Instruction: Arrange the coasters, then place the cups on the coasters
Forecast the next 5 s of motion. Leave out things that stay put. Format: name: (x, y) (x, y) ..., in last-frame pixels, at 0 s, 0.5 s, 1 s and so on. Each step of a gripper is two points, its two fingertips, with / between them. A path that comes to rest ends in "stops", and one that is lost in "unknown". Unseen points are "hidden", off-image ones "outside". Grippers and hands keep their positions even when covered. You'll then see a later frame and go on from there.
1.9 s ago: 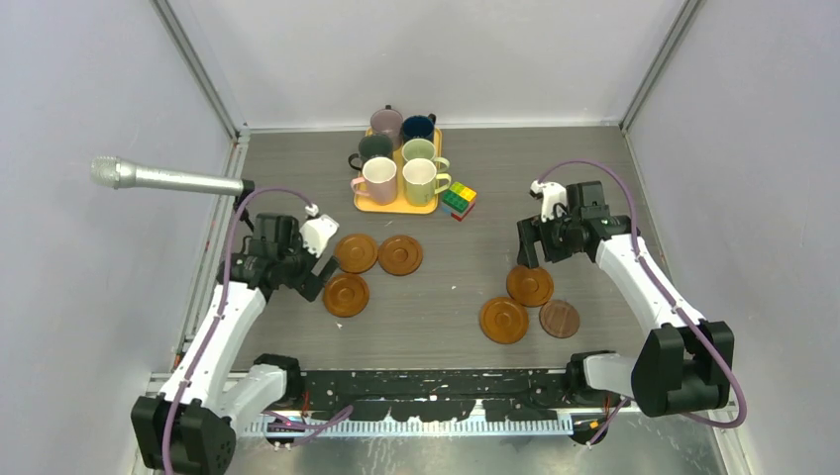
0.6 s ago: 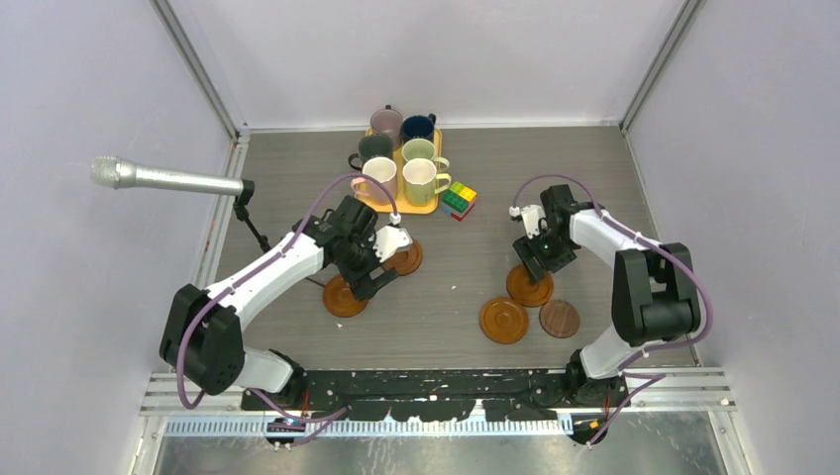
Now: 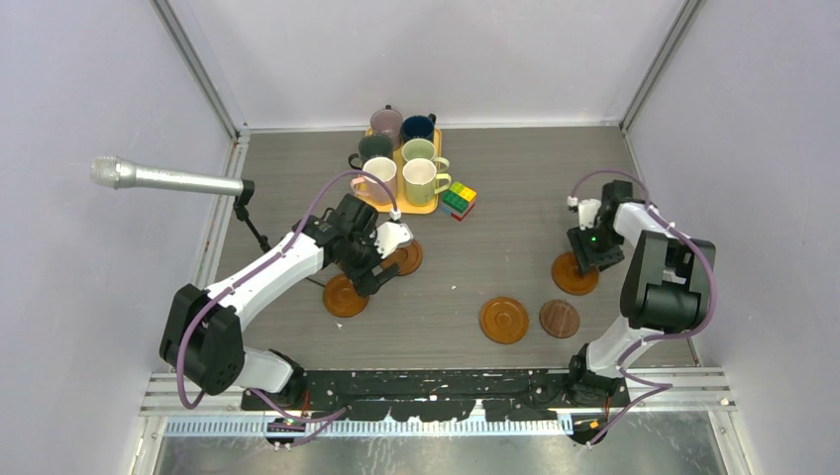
brown wooden coaster: (575, 273) (614, 283) (618, 281) (618, 281) (619, 281) (622, 270) (609, 223) (598, 182) (590, 183) stops
robot's right gripper: (582, 274)/(599, 270) (623, 284)/(640, 280) (632, 270)/(648, 267) (619, 271)/(639, 267) (615, 284)/(636, 280) (620, 267)/(636, 264) (605, 221)/(621, 218) (592, 177)/(607, 176) (579, 183)/(604, 180) (527, 250)/(549, 237) (508, 302)/(524, 283)

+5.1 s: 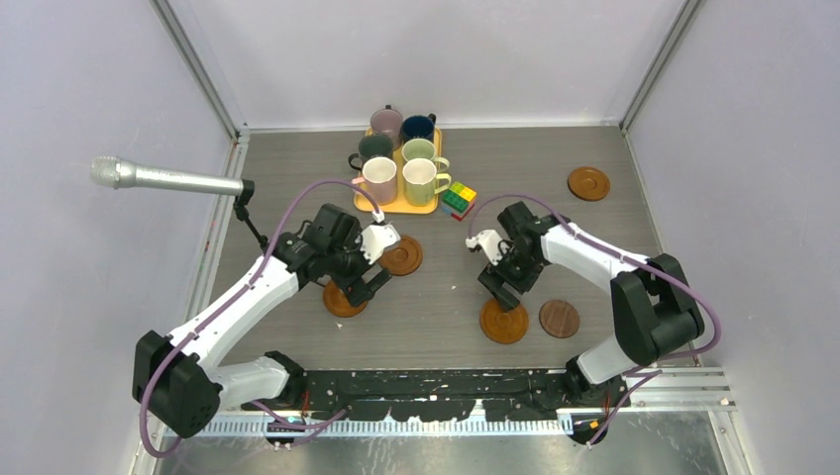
brown wooden coaster: (504, 320) (504, 320) (523, 254) (541, 217) (545, 210) (545, 210) hidden (545, 210) stops
brown wooden coaster: (400, 255) (400, 255) (400, 255) (400, 255) (400, 255) (400, 255) (400, 255) (400, 255) (411, 255) (441, 256) (488, 243)
robot's right gripper: (504, 309)/(519, 288) (505, 311)/(515, 294) (530, 249)/(541, 242) (548, 214)/(560, 209) (550, 206)/(565, 202) (530, 194)/(552, 186) (432, 236)/(451, 220) (410, 246)/(430, 233) (401, 251)/(419, 237) (445, 251)/(456, 243) (499, 238)/(509, 234)

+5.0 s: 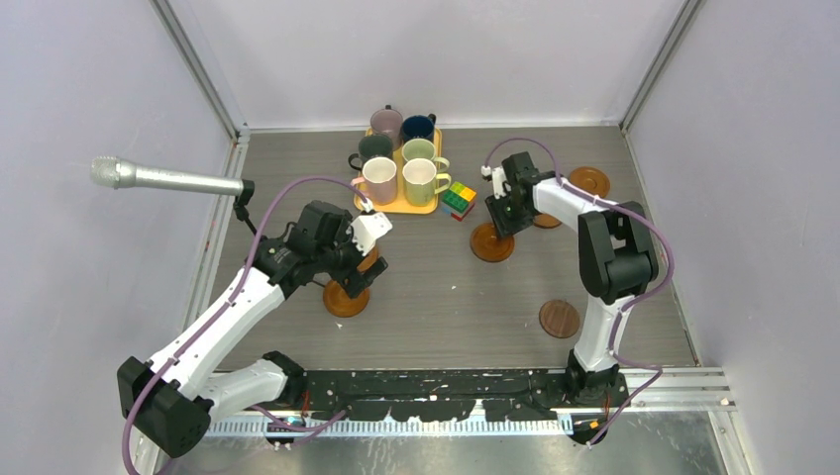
brown wooden coaster: (356, 253) (356, 253) (356, 253) (356, 253) (356, 253) (356, 253) hidden hidden (427, 299) (443, 311) (469, 317)
robot's left gripper: (348, 249)/(372, 281) (348, 249)/(372, 282) (348, 250)/(371, 283) (358, 222)/(382, 258) (361, 224)/(385, 259) stops
robot's right gripper: (500, 237)/(511, 233) (506, 232)/(517, 228) (503, 238)/(520, 230) (448, 218)/(465, 207) (370, 246)/(386, 230) (357, 242)/(376, 226) (368, 252)/(379, 241) (414, 272)/(422, 263) (435, 293)/(442, 283) (444, 304)/(450, 294) (480, 308)/(486, 298)

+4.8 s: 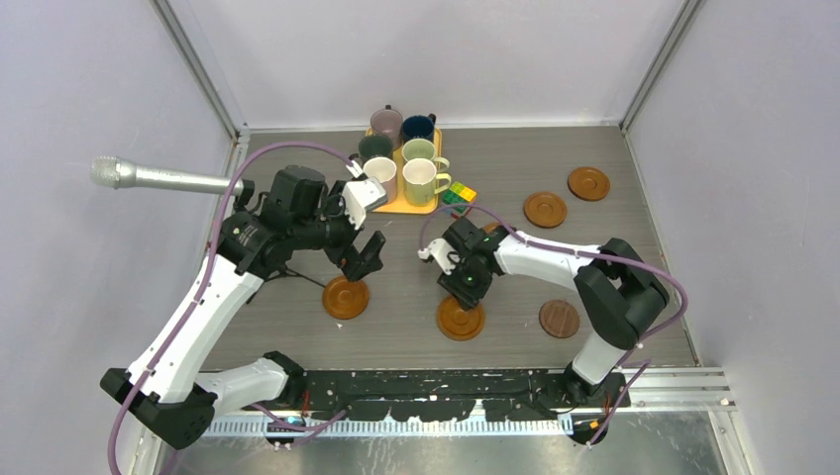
brown wooden coaster: (461, 316) (487, 319) (518, 313) (534, 307) (535, 307) (535, 307) (549, 298) (597, 253) (613, 237) (624, 235) (625, 235)
dark walnut coaster: (559, 318) (559, 318) (569, 320) (578, 321) (580, 321) (580, 321) (588, 324) stops
robot's right gripper: (466, 307)/(472, 297) (498, 310)/(504, 301) (537, 308)/(543, 300) (561, 300)/(568, 292) (567, 282)/(584, 273) (543, 303)/(561, 288) (557, 294)/(573, 285) (605, 250)/(618, 246) (622, 234)/(635, 231) (627, 231)/(645, 226) (601, 273)/(620, 263)

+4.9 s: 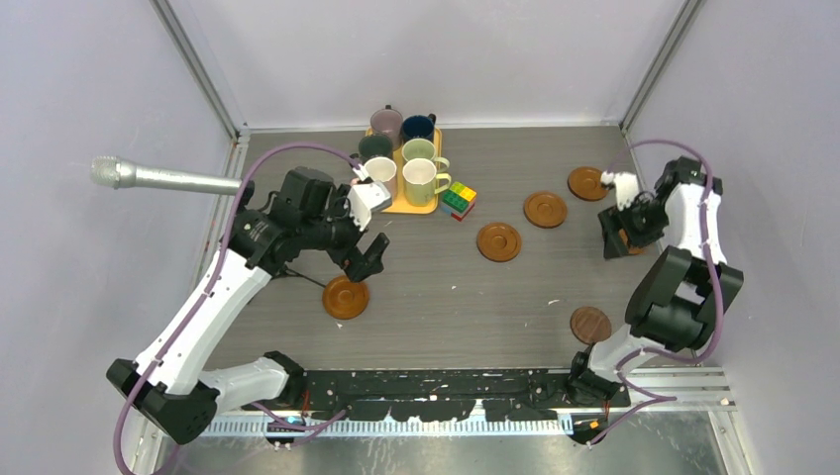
dark walnut coaster: (591, 324) (591, 324) (591, 324) (591, 324) (591, 324) (591, 320) (593, 295) (591, 284) stops
robot's right gripper: (606, 257)/(627, 247) (591, 309)/(610, 297) (590, 291)/(601, 285) (585, 282)/(602, 272) (587, 325)/(604, 308) (584, 309)/(602, 298) (583, 285)/(600, 276) (582, 269)/(598, 262) (549, 240)/(567, 227) (417, 252)/(432, 236) (356, 281)/(371, 263)

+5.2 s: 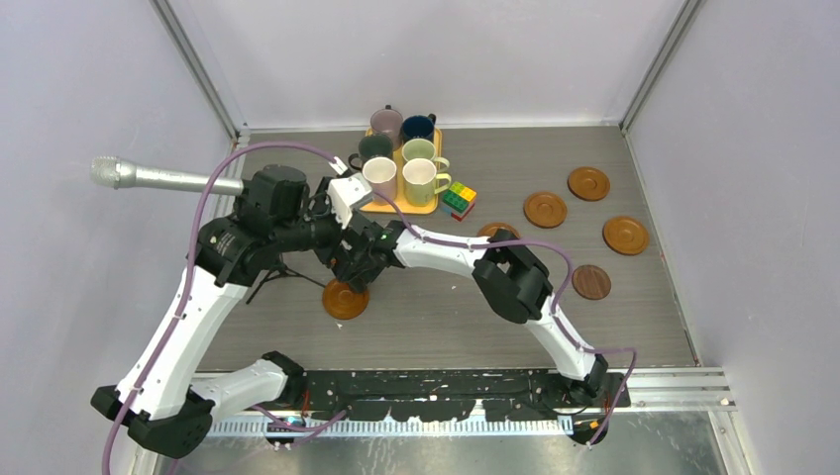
brown wooden coaster: (345, 295) (360, 295) (421, 298) (502, 317) (535, 328) stops
robot's left gripper: (352, 225)/(376, 261) (352, 225)/(376, 261) (352, 225)/(376, 261) (353, 225)/(377, 261) (352, 226)/(377, 262) (354, 229)/(377, 264) (353, 222)/(374, 258) (367, 236)/(373, 271) (395, 222)/(393, 247) (408, 200)/(405, 217) (401, 209)/(399, 221)
robot's right gripper: (353, 290)/(367, 272) (368, 286)/(374, 279) (438, 285)/(443, 278) (522, 320)/(525, 312) (557, 318)/(560, 311) (541, 286)/(553, 268) (528, 245)/(549, 228) (525, 244)/(548, 231) (519, 228)/(542, 218) (524, 233)/(546, 224) (527, 233)/(548, 225)

